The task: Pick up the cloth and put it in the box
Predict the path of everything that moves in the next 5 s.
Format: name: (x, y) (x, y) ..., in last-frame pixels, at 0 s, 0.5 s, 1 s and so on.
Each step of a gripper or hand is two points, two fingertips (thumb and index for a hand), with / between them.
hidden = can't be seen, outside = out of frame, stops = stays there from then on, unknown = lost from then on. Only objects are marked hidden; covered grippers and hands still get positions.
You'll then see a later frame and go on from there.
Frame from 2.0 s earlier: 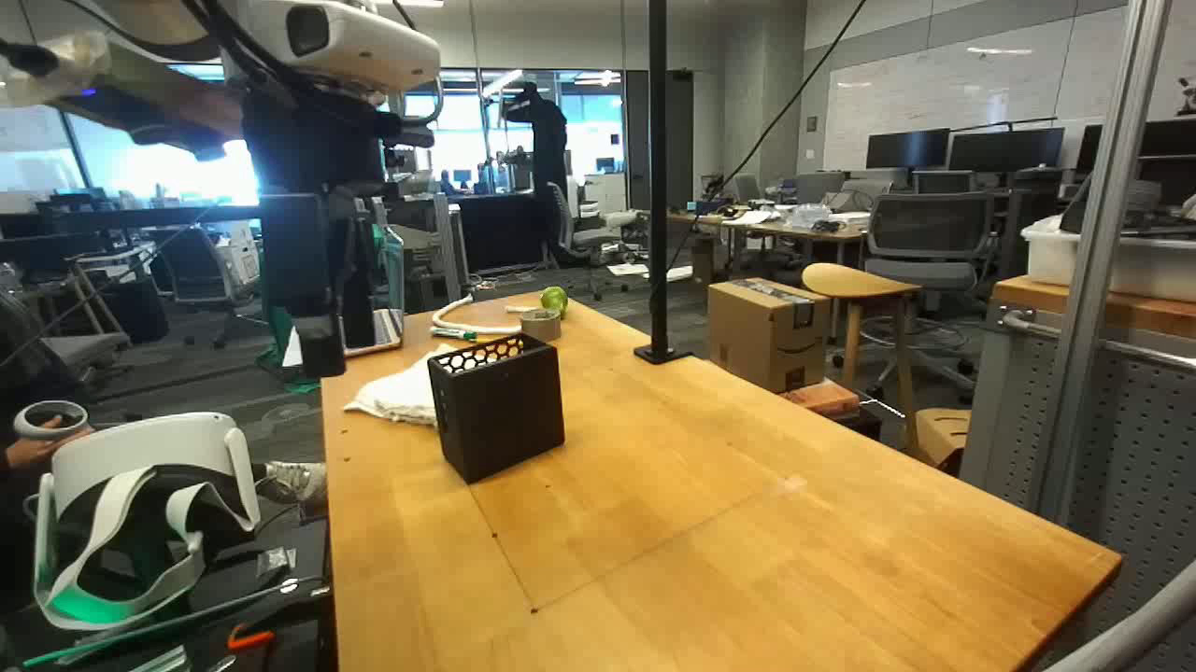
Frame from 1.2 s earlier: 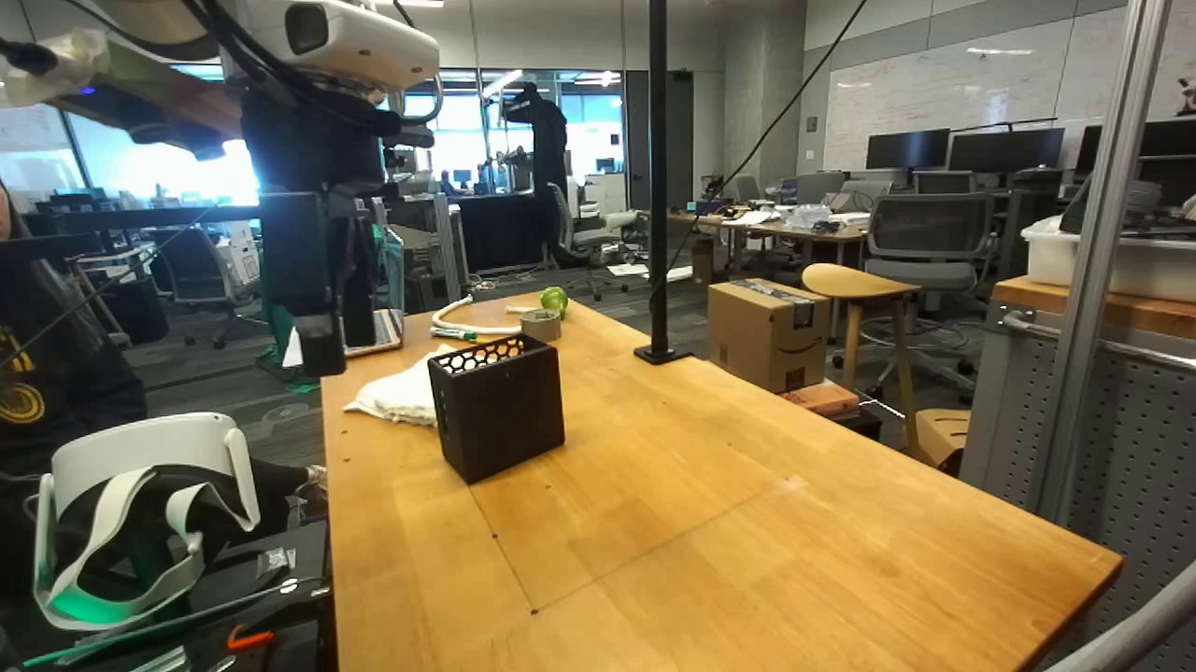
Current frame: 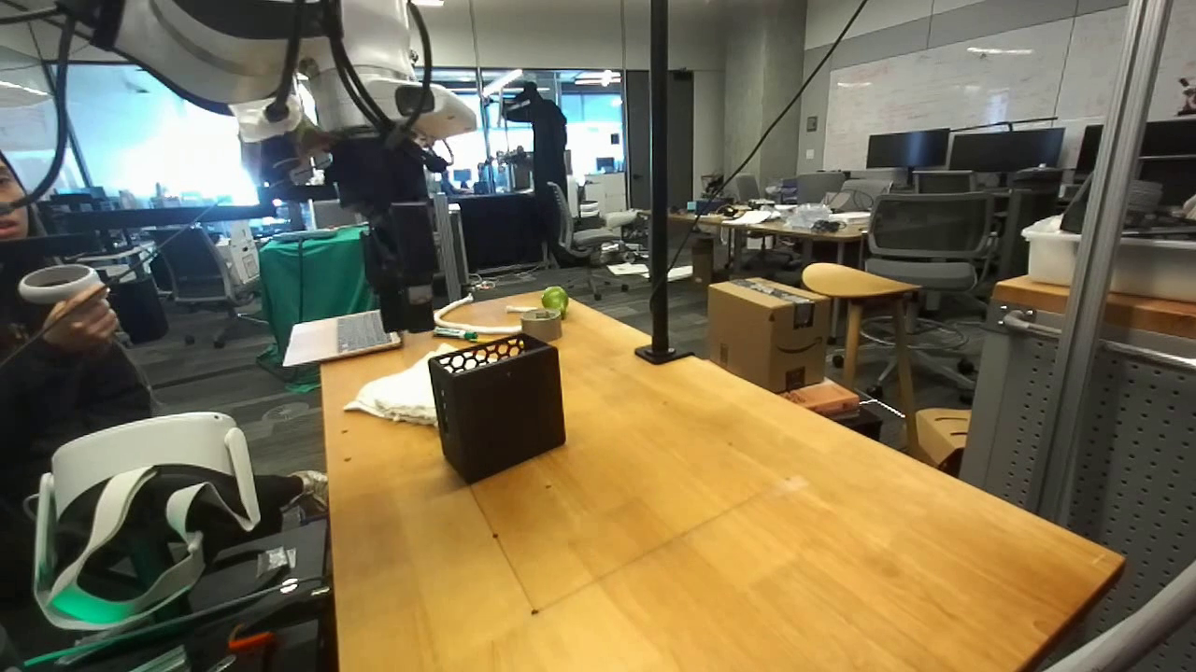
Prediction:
white cloth: (415, 386) (415, 386) (415, 386) (415, 386) (415, 387) (415, 389) (426, 391) (446, 393) (458, 383) (462, 329) (469, 292)
white VR controller: (65, 299) (100, 303) (101, 316) (85, 324) (69, 349) (72, 366) (81, 371) (72, 351) (37, 310) (6, 286) hidden
operator's hand: (62, 302)/(105, 289) (103, 299)/(139, 294) (105, 309)/(139, 307) (88, 320)/(123, 319) (68, 347)/(104, 343) (71, 364)/(109, 363) (80, 365)/(117, 369) (72, 344)/(111, 346) (35, 305)/(74, 299) (4, 291)/(27, 289) (7, 324)/(33, 326)
gripper: (423, 332)/(398, 333) (476, 263)/(429, 281) (507, 277)/(455, 293) (486, 296)/(433, 308) (467, 344)/(413, 355) (470, 394)/(415, 409) (474, 404)/(430, 415) (476, 414)/(464, 418) (482, 394)/(473, 397) (486, 314)/(478, 318) (489, 258)/(481, 263)

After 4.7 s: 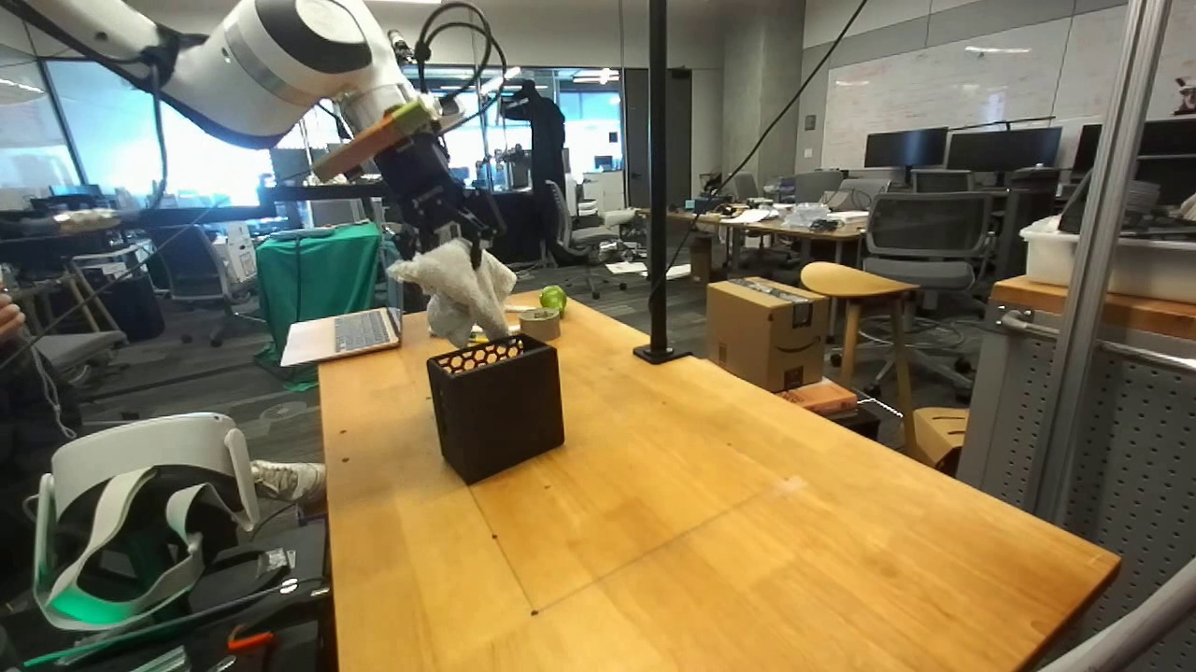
white cloth: (460, 291) (477, 293) (478, 305) (478, 318) (478, 330) (490, 331) (502, 332) stops
white VR controller: hidden (15, 345) (31, 344) (48, 342) (65, 340) (51, 330) (36, 320) (35, 317) (64, 325) (92, 334) (106, 343)
operator's hand: (2, 301)/(17, 308) (11, 344)/(47, 341) (28, 342)/(68, 341) (47, 336)/(88, 339) (65, 330)/(108, 336) (50, 320)/(97, 324) (35, 309)/(86, 312) (34, 306)/(87, 308) (62, 316)/(111, 318) (90, 326)/(135, 328) (103, 336)/(146, 338)
gripper: (484, 278)/(476, 282) (500, 273)/(492, 277) (493, 338)/(485, 341) (472, 340)/(465, 344) (475, 337)/(468, 341) (500, 357)/(492, 360) (514, 365)/(499, 368) (517, 333)/(460, 346) (521, 279)/(451, 303) (550, 284)/(523, 297) (520, 322)/(512, 325)

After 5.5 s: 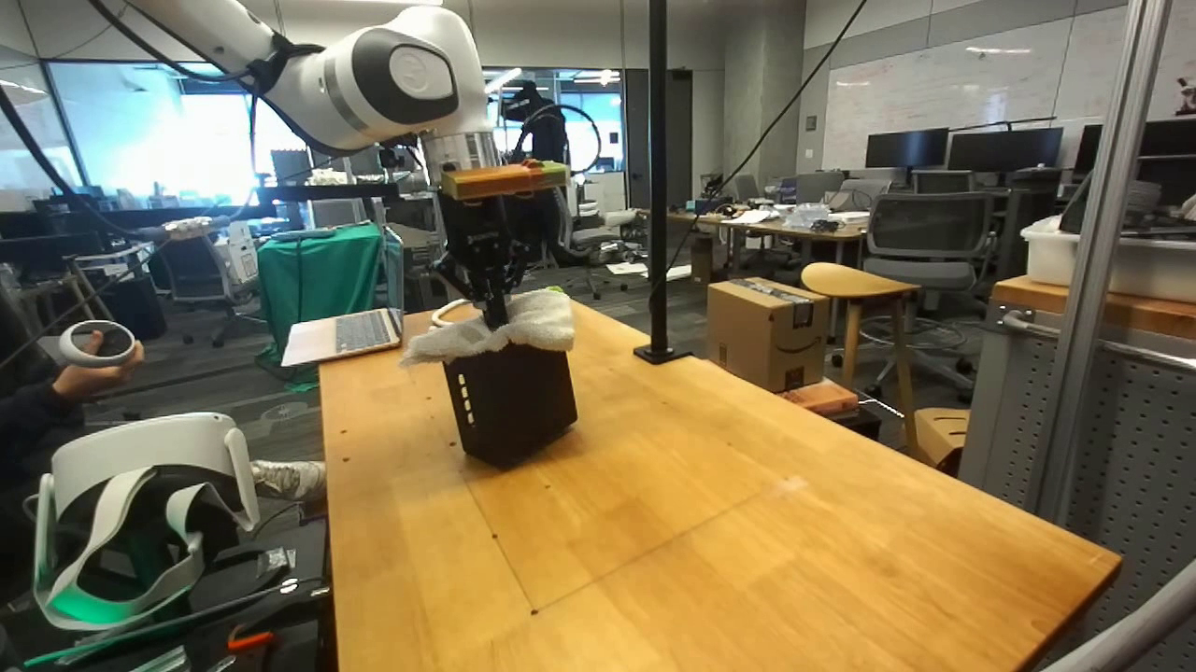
white cloth: (497, 329) (502, 336) (504, 337) (510, 337) (519, 336) (522, 336) (524, 335) (525, 334) (525, 338) (527, 352) (534, 346)
black perforated box: (508, 394) (509, 396) (511, 396) (514, 397) (521, 396) (523, 396) (523, 396) (523, 396) (524, 396) (527, 395) (534, 390)
white VR controller: (99, 351) (102, 378) (105, 402) (96, 397) (60, 344) (65, 340) (86, 354) (106, 367) (120, 400) (128, 425) (107, 372)
operator's hand: (95, 343)/(138, 347) (97, 371)/(141, 374) (99, 395)/(141, 394) (90, 390)/(133, 389) (56, 334)/(105, 334) (61, 329)/(109, 332) (80, 343)/(125, 349) (99, 357)/(141, 366) (110, 385)/(148, 394) outside (100, 364)/(139, 374)
gripper: (503, 324)/(494, 327) (510, 343)/(500, 345) (521, 361)/(511, 364) (528, 377)/(520, 381) (537, 372)/(529, 376) (529, 322)/(522, 326) (527, 305)/(519, 309) (521, 338)/(514, 342) (521, 361)/(515, 365) (528, 395)/(523, 398) (533, 391)/(528, 394)

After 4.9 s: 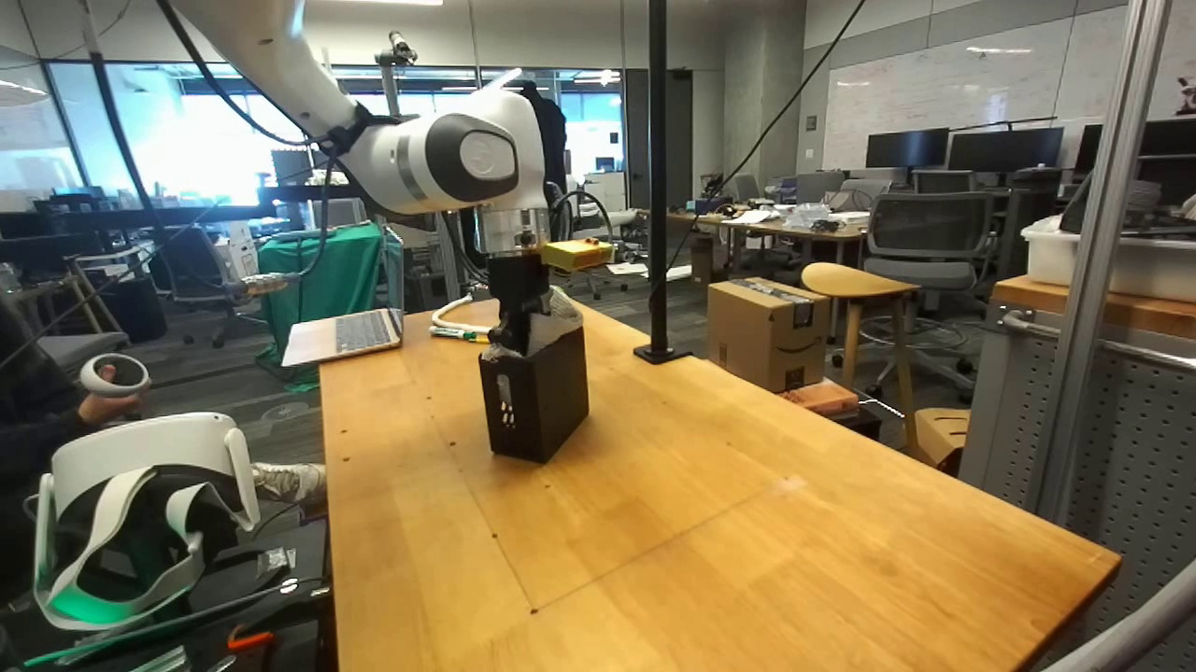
white cloth: (534, 347) (534, 343) (534, 343) (534, 343) (534, 343) (534, 343) (535, 345) (536, 352) (527, 370) (540, 379) (570, 382)
black perforated box: (534, 390) (534, 390) (534, 390) (534, 390) (534, 390) (534, 390) (535, 390) (536, 390) (529, 396) (542, 397) (572, 395)
white VR controller: (114, 383) (80, 323) (96, 311) (144, 321) (171, 327) (167, 335) (127, 336) (69, 343) (77, 369) (103, 395) (124, 404)
operator's hand: (107, 375)/(144, 386) (75, 314)/(121, 319) (94, 301)/(141, 303) (139, 313)/(182, 312) (166, 321)/(205, 320) (163, 330)/(202, 331) (123, 326)/(165, 331) (66, 332)/(110, 341) (74, 358)/(117, 365) (98, 387)/(140, 392) (118, 397)/(156, 404)
gripper: (533, 391)/(528, 395) (527, 368)/(521, 371) (530, 301)/(523, 304) (549, 269)/(539, 274) (573, 265)/(542, 282) (575, 277)/(539, 296) (575, 298)/(558, 306) (551, 315)/(543, 318) (520, 357)/(510, 359) (535, 367)/(526, 370) (578, 376)/(573, 380)

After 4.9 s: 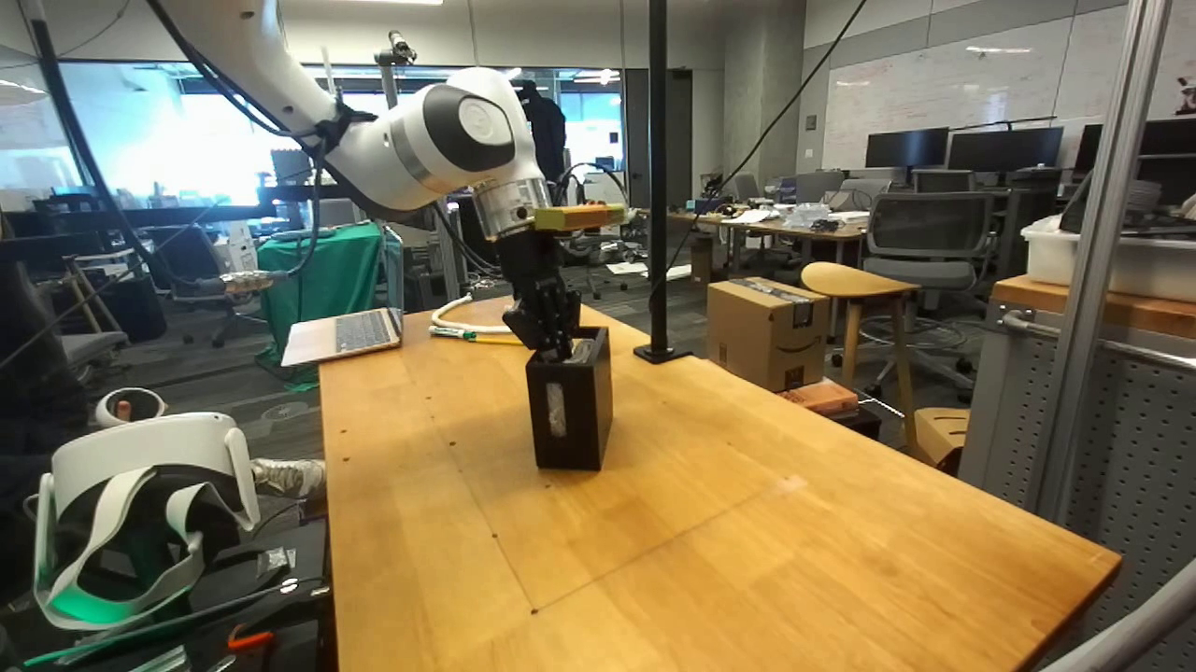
white VR controller: (129, 414) (111, 374) (94, 334) (104, 325) (134, 347) (161, 376) (161, 406) (153, 419) (141, 420) (128, 422) (65, 342)
operator's hand: (123, 409)/(159, 416) (105, 366)/(147, 370) (87, 323)/(134, 324) (98, 314)/(145, 317) (129, 338)/(169, 344) (157, 369)/(190, 378) (156, 401)/(189, 409) outside outside outside (62, 330)/(107, 338)
gripper: (570, 373)/(563, 377) (582, 374)/(578, 377) (582, 361)/(571, 373) (575, 280)/(549, 299) (574, 282)/(561, 292) (587, 323)/(584, 326) (587, 344)/(584, 349) (597, 372)/(593, 377) (589, 392)/(586, 396) (579, 391)/(576, 395) (560, 384)/(556, 388)

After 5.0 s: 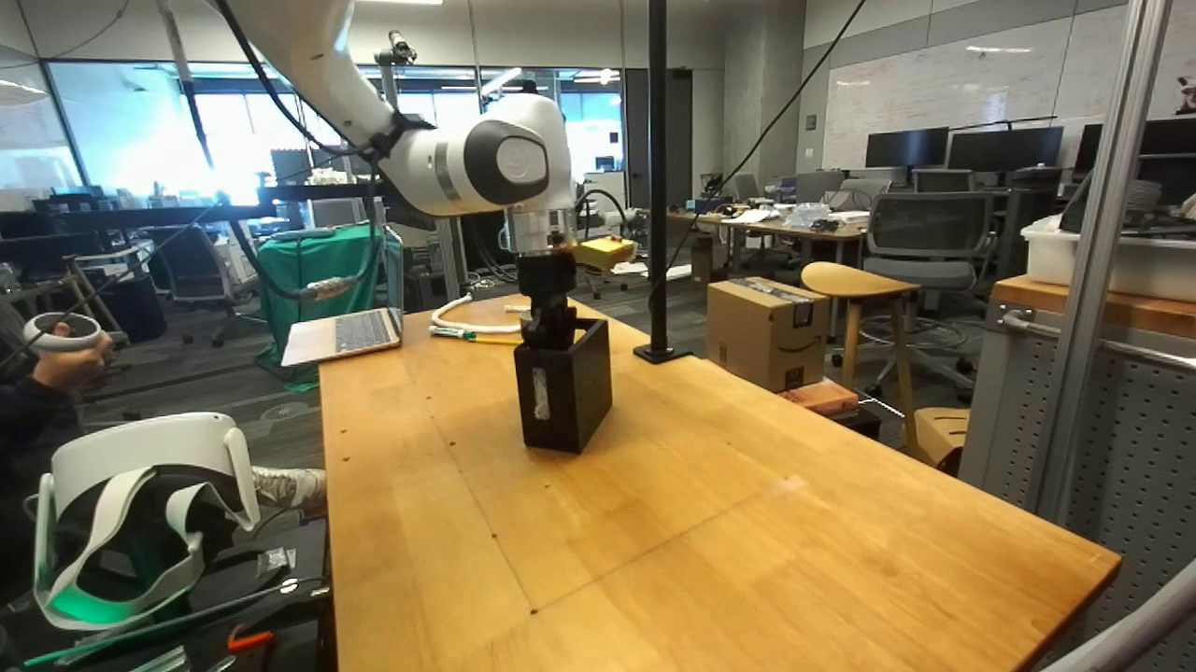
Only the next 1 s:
white cloth: (562, 386) (533, 386) (533, 386)
black perforated box: (564, 383) (536, 385) (536, 385)
white VR controller: (65, 342) (27, 300) (6, 299)
operator's hand: (62, 330)/(107, 338) (27, 288)/(77, 292) (9, 293)/(50, 280)
gripper: (560, 384)/(556, 388) (524, 343)/(517, 346) (518, 277)/(509, 283)

